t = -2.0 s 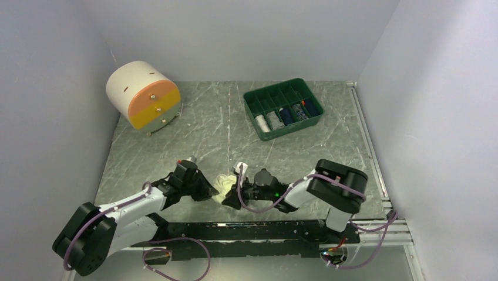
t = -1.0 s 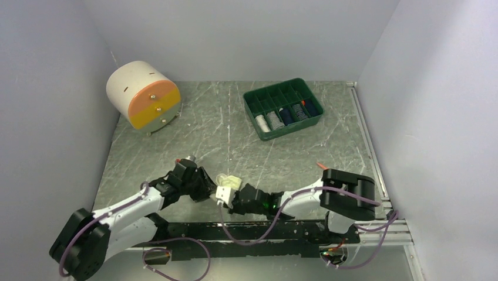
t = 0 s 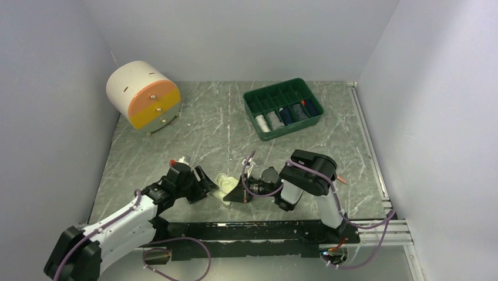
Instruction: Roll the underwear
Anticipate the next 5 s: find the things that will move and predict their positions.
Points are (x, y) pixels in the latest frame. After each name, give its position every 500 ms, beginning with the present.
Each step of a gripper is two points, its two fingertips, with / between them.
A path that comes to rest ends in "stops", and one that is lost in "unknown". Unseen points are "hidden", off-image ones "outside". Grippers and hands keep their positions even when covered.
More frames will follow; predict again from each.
robot's left gripper: (206, 195)/(217, 187) (217, 190)/(218, 189) (215, 191)/(217, 189) (215, 191)/(217, 190) (214, 191)/(216, 190) (207, 194)/(219, 186) (211, 192)/(220, 186) (217, 188)/(222, 184) (219, 187)/(224, 183) (217, 187)/(225, 182) (217, 187)/(227, 180)
robot's right gripper: (224, 199)/(224, 199) (224, 199)/(226, 198) (219, 200)/(226, 190) (217, 203)/(222, 194) (219, 199)/(220, 196) (221, 195)/(222, 194) (226, 191)/(227, 190) (228, 189)/(231, 185) (221, 193)/(227, 185) (227, 191)/(228, 190) (235, 186)/(236, 185)

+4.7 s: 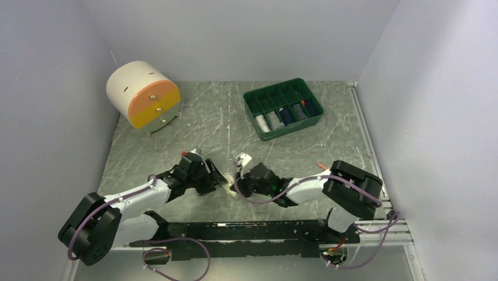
robot's left gripper: (216, 188)/(227, 181) (220, 185)/(230, 178) (224, 182)/(230, 179) (224, 182)/(230, 179) (222, 183)/(233, 177) (226, 178)/(234, 174) (228, 178)/(232, 176) (228, 178)/(231, 177) (225, 180)/(234, 175) (232, 180)/(239, 176) (233, 179)/(239, 176)
robot's right gripper: (232, 187)/(232, 186) (236, 186)/(236, 185) (235, 177)/(241, 172) (232, 189)/(238, 182) (236, 184)/(237, 183) (237, 184)/(238, 183) (232, 185)/(238, 180) (232, 186)/(237, 180) (236, 183)/(238, 182) (239, 183)/(240, 182) (236, 184)/(244, 175)

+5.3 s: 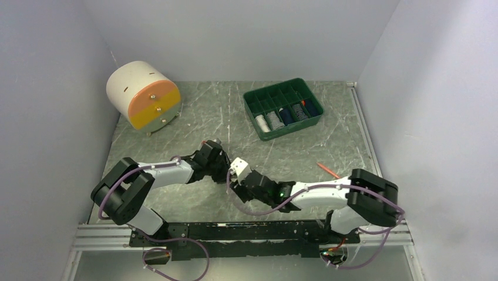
pale yellow underwear: (238, 182) (240, 182) (242, 182) (241, 182) hidden hidden (251, 146) (268, 116) (267, 105) (257, 100) (253, 104)
robot's left gripper: (233, 179)/(239, 176) (231, 180)/(242, 174) (235, 178)/(240, 176) (235, 179)/(240, 176) (236, 179)/(240, 176) (225, 177)/(236, 170) (202, 173)/(215, 163) (199, 178)/(215, 170) stops
robot's right gripper: (235, 188)/(243, 179) (242, 182)/(244, 180) (242, 185)/(248, 180) (231, 188)/(245, 174) (234, 184)/(243, 176) (243, 178)/(245, 177) (251, 147)/(255, 146) (269, 118)/(272, 118) (272, 106)/(275, 106) (256, 101)/(259, 101) (251, 102)/(254, 101)

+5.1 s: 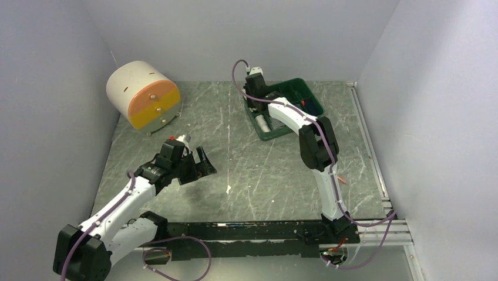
robot's left gripper: (198, 177)/(216, 170) (199, 181)/(216, 174) (199, 182)/(216, 175) (199, 185)/(216, 178) (200, 185)/(217, 177) (200, 185)/(217, 177) (197, 179)/(215, 173) (189, 166)/(208, 160) (170, 150)/(192, 145) (159, 133)/(185, 132) (153, 129)/(177, 126)
robot's right gripper: (251, 101)/(254, 101) (255, 101)/(258, 100) (253, 107)/(256, 106) (253, 108)/(256, 107) (246, 98)/(255, 96) (250, 98)/(251, 98) (246, 102)/(250, 102) (249, 97)/(267, 95) (269, 127)/(287, 124) (288, 143)/(308, 143) (290, 133)/(313, 135)

